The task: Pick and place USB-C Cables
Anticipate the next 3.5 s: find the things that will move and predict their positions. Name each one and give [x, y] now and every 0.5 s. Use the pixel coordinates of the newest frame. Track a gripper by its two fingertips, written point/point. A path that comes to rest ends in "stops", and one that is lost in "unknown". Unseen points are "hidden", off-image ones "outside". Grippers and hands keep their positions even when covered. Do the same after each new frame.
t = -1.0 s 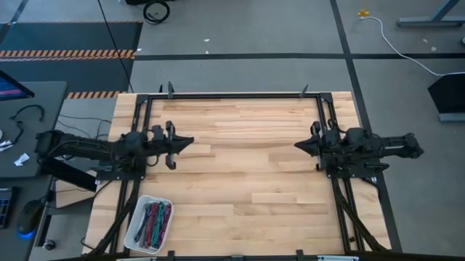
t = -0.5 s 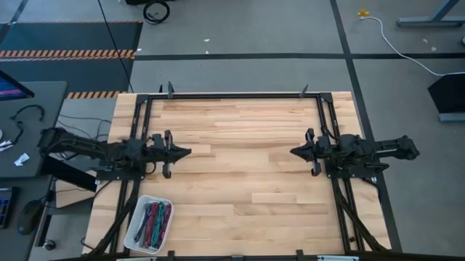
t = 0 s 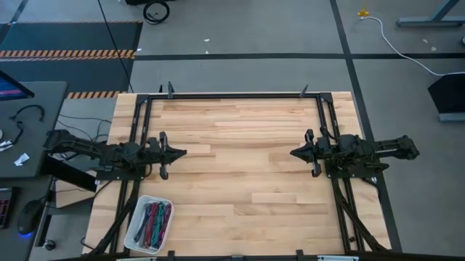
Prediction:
robot's right gripper: [290, 153]/[290, 153] [290, 153]/[290, 152] [288, 144]/[288, 144] stops

